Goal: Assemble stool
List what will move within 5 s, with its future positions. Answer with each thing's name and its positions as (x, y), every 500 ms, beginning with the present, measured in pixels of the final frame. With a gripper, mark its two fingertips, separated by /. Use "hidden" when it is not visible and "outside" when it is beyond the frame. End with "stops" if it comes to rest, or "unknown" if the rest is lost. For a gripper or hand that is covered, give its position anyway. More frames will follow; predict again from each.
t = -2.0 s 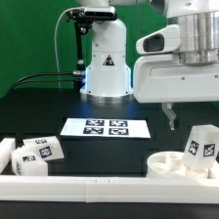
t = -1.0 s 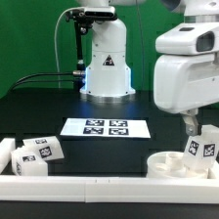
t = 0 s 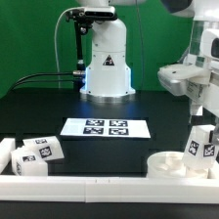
white stool leg: (201, 150) (201, 150) (202, 151) (202, 151) (202, 150) (201, 149) (199, 149) (196, 149) (194, 149) (191, 149) (191, 149)
gripper: (215, 141)/(199, 127) (215, 151)/(196, 138) (207, 149)/(202, 141) (200, 147)/(210, 142) (198, 144)/(216, 143) (191, 142)/(213, 145) (193, 139)/(210, 145) (196, 140)/(207, 147) (202, 140)/(200, 148) (202, 134)/(204, 148) (196, 115)/outside

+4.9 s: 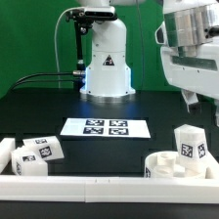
white stool leg: (191, 149) (191, 149) (191, 149) (191, 149) (191, 149) (193, 150) (197, 150) (199, 150) (203, 148) (203, 149) (202, 152)
gripper: (197, 114)/outside (192, 115)/outside (186, 119)/outside (187, 128)/outside (187, 136)/(213, 125) (183, 144)/(208, 135) (188, 140)/(207, 138) (191, 139)/(212, 141) (196, 135)/(213, 140) (206, 134)/(209, 142) (205, 132)/(211, 145)

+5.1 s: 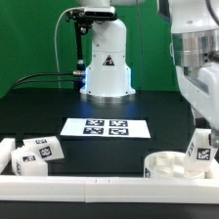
white stool leg: (202, 152) (202, 152) (202, 152) (202, 152) (202, 152) (202, 152) (202, 153) (200, 156) (194, 157) (182, 157) (167, 156)
gripper: (203, 131)/(213, 145) (194, 125)/outside (193, 128)/outside (193, 131)/outside (202, 135)/outside (203, 143)/(207, 129) (203, 149)/(203, 137) (193, 148)/(203, 142) (184, 147)/(204, 145) (174, 146)/(196, 148) (161, 144)/(180, 150)

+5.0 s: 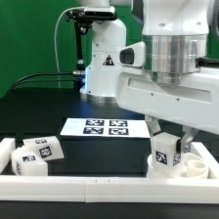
white stool leg: (29, 164) (29, 164) (29, 164) (29, 164) (29, 164) (29, 164) (29, 164) (29, 164) (29, 164) (31, 164) (47, 151)
white stool leg: (41, 149) (41, 149) (41, 149) (41, 149) (41, 149) (41, 149) (41, 149) (41, 149) (41, 149) (41, 149) (49, 147)
gripper: (161, 144)/(180, 150) (157, 142)/(171, 149) (145, 124)/(172, 134) (142, 121)/(171, 130) (114, 118)/(147, 125) (100, 121)/(140, 123) (55, 128)/(96, 124) (45, 135)/(82, 127) (15, 160)/(51, 148) (18, 169)/(52, 157) (27, 164)/(45, 158)

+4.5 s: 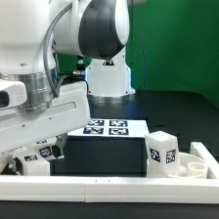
white stool leg: (31, 164) (47, 151) (63, 139) (65, 139) (73, 130) (81, 127) (106, 126) (111, 130) (112, 137) stops
white stool leg: (41, 149) (49, 147) (57, 145) stops
gripper: (18, 169)/(52, 157) (27, 164)/(45, 158) (50, 140)/(69, 136) (52, 139)/(71, 136) (67, 125)/(85, 125) (74, 125)/(90, 126) (101, 124)/(116, 125) (107, 129)/(122, 130) (104, 134)/(121, 136) (96, 125)/(126, 127) (93, 125)/(124, 129)

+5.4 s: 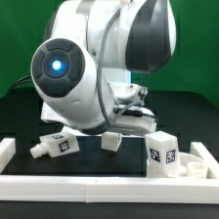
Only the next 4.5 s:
white stool leg: (112, 137) (112, 137) (112, 137) (111, 127) (127, 109) (142, 100) (155, 100) (169, 102) (179, 107) (189, 112)
gripper: (93, 128)/(124, 132) (94, 130)/(124, 135) (94, 133)/(123, 139) (101, 133)/(116, 136) (117, 100)/(133, 102) (131, 98)/(148, 99) (148, 93)/(167, 93) (159, 98)/(178, 99) (173, 99)/(192, 101) (179, 102)/(197, 103)

